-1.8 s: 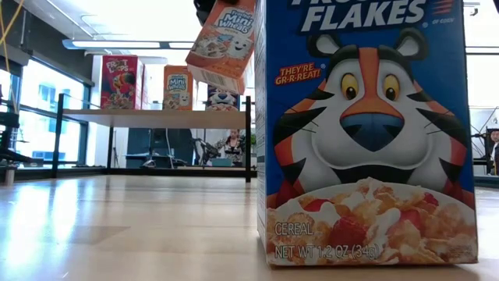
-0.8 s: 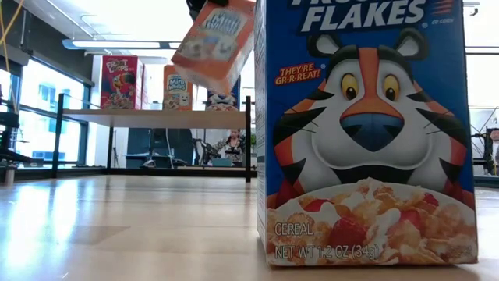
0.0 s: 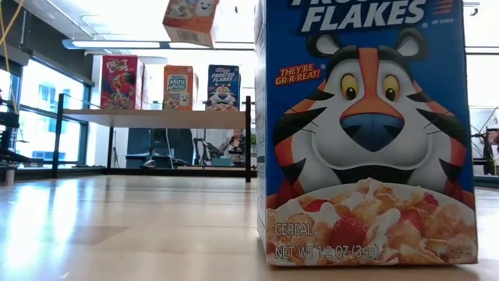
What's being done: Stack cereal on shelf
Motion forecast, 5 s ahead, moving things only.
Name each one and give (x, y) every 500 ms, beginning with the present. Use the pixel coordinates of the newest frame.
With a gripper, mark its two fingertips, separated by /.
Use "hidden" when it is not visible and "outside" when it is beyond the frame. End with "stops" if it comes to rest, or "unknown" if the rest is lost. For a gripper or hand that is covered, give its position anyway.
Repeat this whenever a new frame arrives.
orange Mini Wheats cereal box: (195, 4) (181, 12) (171, 19) (170, 26) (172, 30) (175, 28) (177, 39) (171, 50) (170, 56) (171, 66) (174, 76)
robot's left gripper: outside outside (170, 5)/outside (169, 13)/(167, 5) (170, 11)/(168, 3) (173, 7)/outside (175, 20)/(174, 14) (170, 33)/(170, 28) (169, 34)/(168, 29) (172, 47)/(171, 43) (175, 58)/(174, 54)
robot's right gripper: outside outside/(323, 5) (354, 7)/(353, 25) (378, 42)/(372, 60) (407, 42)/(386, 65) (411, 66)/(389, 88) (412, 75)/(390, 95) (412, 77)/(391, 98) stops

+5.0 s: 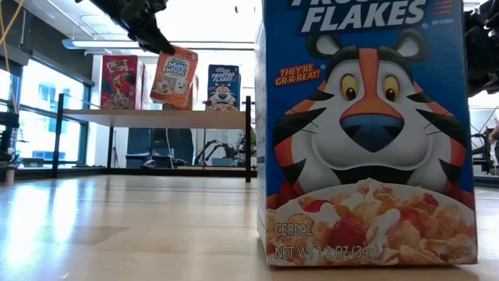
robot's left gripper: (175, 58)/(174, 54) (175, 63)/(175, 60) (180, 63)/(178, 60) (177, 67)/(176, 64) (173, 69)/(174, 64) (168, 51)/(169, 46) (185, 33)/(188, 25) (197, 44)/(206, 37) (205, 55)/(214, 48) (204, 54)/(216, 47) (203, 64)/(217, 59)

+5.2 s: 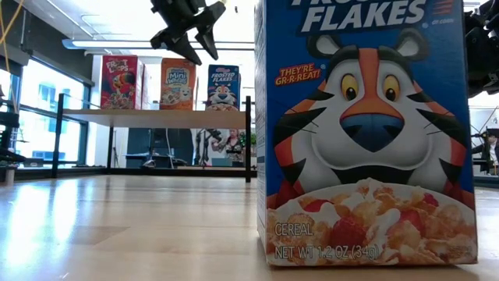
robot's left gripper: (202, 64)/(216, 59) (197, 68)/(212, 63) (205, 56)/(218, 51) (196, 34)/(207, 27) (183, 9)/outside outside outside stops
robot's right gripper: (413, 81)/(392, 102) (413, 81)/(392, 102) (413, 82)/(392, 102) (413, 81)/(392, 102) (409, 83)/(390, 103) (397, 83)/(385, 105) (402, 14)/(382, 44) outside outside outside outside

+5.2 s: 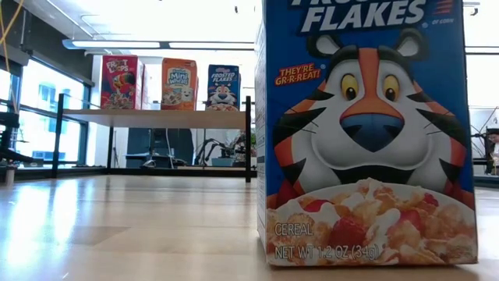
blue Frosted Flakes cereal box: (364, 113) (364, 113) (364, 113) (363, 113) (360, 111) (323, 92) (235, 48) (211, 37) (219, 49) (223, 54) (222, 58)
robot's left gripper: outside outside outside outside outside outside outside outside outside (161, 2)/outside (158, 8)/(167, 5)
robot's right gripper: outside outside/(361, 22) outside/(368, 41) outside/(363, 76) (402, 7)/(361, 62) outside/(337, 30) outside/(258, 24) (226, 13)/(227, 26) (230, 36)/(232, 43) (233, 40)/(234, 47) (234, 43)/(234, 49)

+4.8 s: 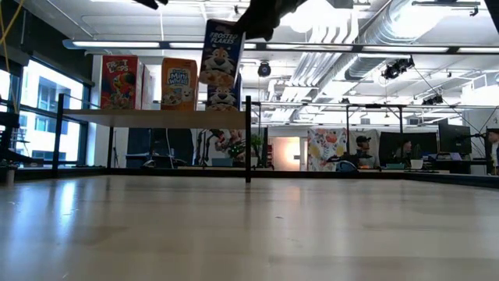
blue Frosted Flakes cereal box: (222, 53) (222, 66) (222, 79) (224, 82) stops
robot's right gripper: (233, 42)/(234, 48) (231, 57)/(232, 62) (232, 67)/(233, 72) (232, 68)/(233, 73) (231, 70)/(233, 75) (231, 75)/(233, 79) (230, 75)/(233, 80) (230, 75)/(234, 79) (231, 75)/(235, 79) (244, 64)/(248, 69) (244, 69)/(249, 75)

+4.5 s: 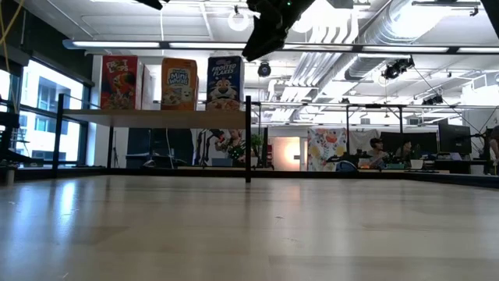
robot's left gripper: (163, 8)/(170, 2) (163, 8)/(170, 2) (163, 8)/(170, 2) (163, 8)/(170, 2) (163, 8)/(170, 2) (165, 5)/outside outside (184, 12)/(194, 12) (187, 36)/(193, 38) (183, 42)/(185, 43) (184, 50)/(186, 51)
robot's right gripper: (244, 64)/(248, 69) (244, 69)/(249, 75) (238, 76)/(243, 81) (241, 65)/(247, 71) (228, 33)/(235, 42) (236, 3)/(243, 15) outside outside outside/(284, 4) outside/(285, 10) (280, 1)/(283, 13)

